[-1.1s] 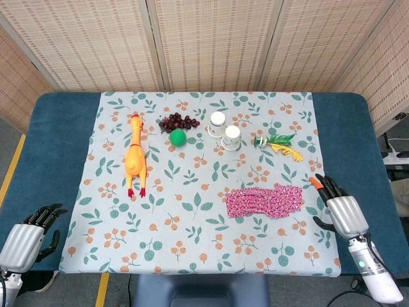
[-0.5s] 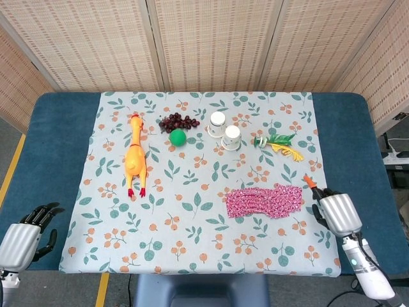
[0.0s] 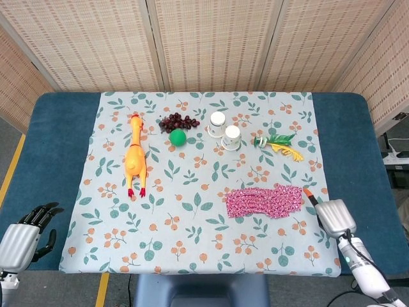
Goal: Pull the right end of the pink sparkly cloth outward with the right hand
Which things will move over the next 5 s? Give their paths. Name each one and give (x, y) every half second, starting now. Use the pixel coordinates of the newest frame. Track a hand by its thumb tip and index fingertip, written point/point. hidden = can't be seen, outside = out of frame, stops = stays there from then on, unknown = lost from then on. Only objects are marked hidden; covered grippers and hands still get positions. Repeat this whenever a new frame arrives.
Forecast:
pink patterned playing card: (293, 198) (293, 198) (295, 199) (302, 206) (310, 215) (311, 222) (313, 228) stops
pink patterned playing card: (286, 200) (286, 200) (286, 200) (286, 200) (286, 200) (286, 200) (286, 200) (286, 199) (289, 195) (298, 187) (308, 184)
right robot hand: (318, 214)/(304, 189) (308, 216)/(295, 194) (308, 217)/(296, 197) (314, 223)/(303, 204) (322, 231)/(310, 213) (318, 229)/(306, 213) (307, 218)/(297, 202) (300, 214)/(288, 195) (302, 211)/(290, 192) (308, 205)/(299, 186) (318, 201)/(311, 182)

